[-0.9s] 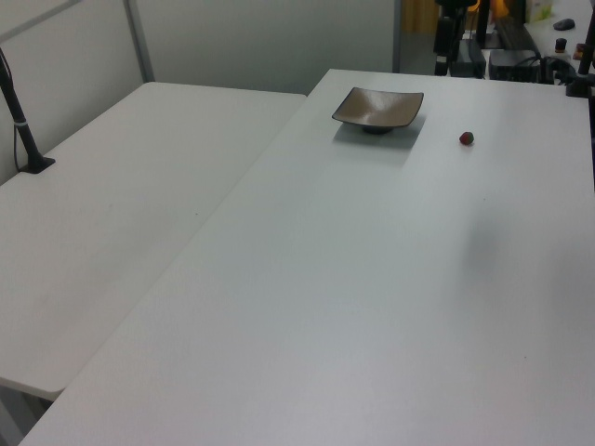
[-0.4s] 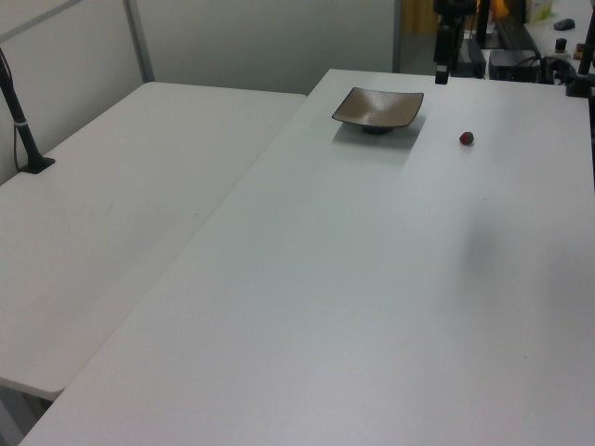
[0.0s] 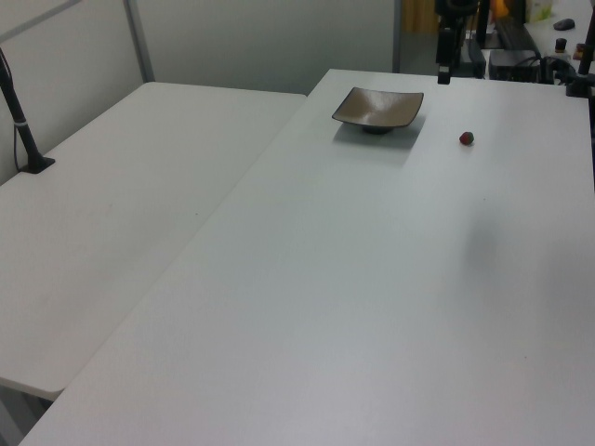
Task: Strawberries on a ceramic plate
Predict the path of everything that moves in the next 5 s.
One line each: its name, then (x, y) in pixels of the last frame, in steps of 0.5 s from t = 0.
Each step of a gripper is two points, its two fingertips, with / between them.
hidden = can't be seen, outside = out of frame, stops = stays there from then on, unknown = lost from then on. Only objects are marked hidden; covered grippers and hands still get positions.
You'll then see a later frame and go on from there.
red strawberry: (467, 138) (467, 138) (467, 138) (467, 138) (467, 138) (466, 139) (466, 139) (455, 117) (430, 81) (405, 81) (388, 93)
gripper: (453, 69)/(444, 85) (471, 50)/(466, 66) (476, 62)/(467, 77) (476, 96)/(471, 113) (473, 121)/(470, 138) (472, 129)/(469, 144) (470, 139)/(469, 145) (459, 119)/(457, 125) (434, 83)/(431, 88) (407, 81)/(402, 86) (390, 97)/(384, 102)

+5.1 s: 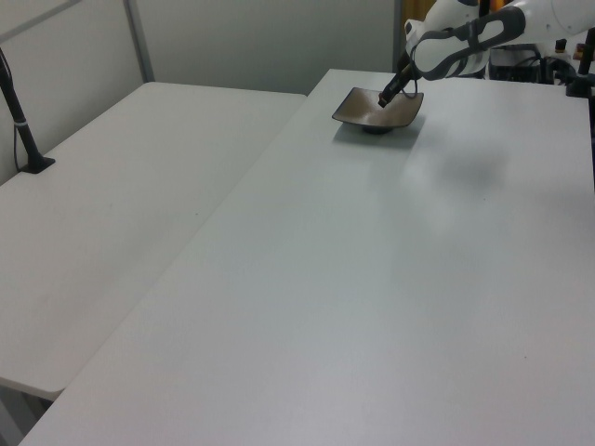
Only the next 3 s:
red strawberry: (385, 96) (371, 113) stops
gripper: (388, 99)/(382, 104) (393, 92)/(379, 106) (402, 81)/(388, 94) (445, 54)/(434, 63) (461, 29)/(451, 35) (441, 41)/(434, 52) (450, 50)/(444, 61)

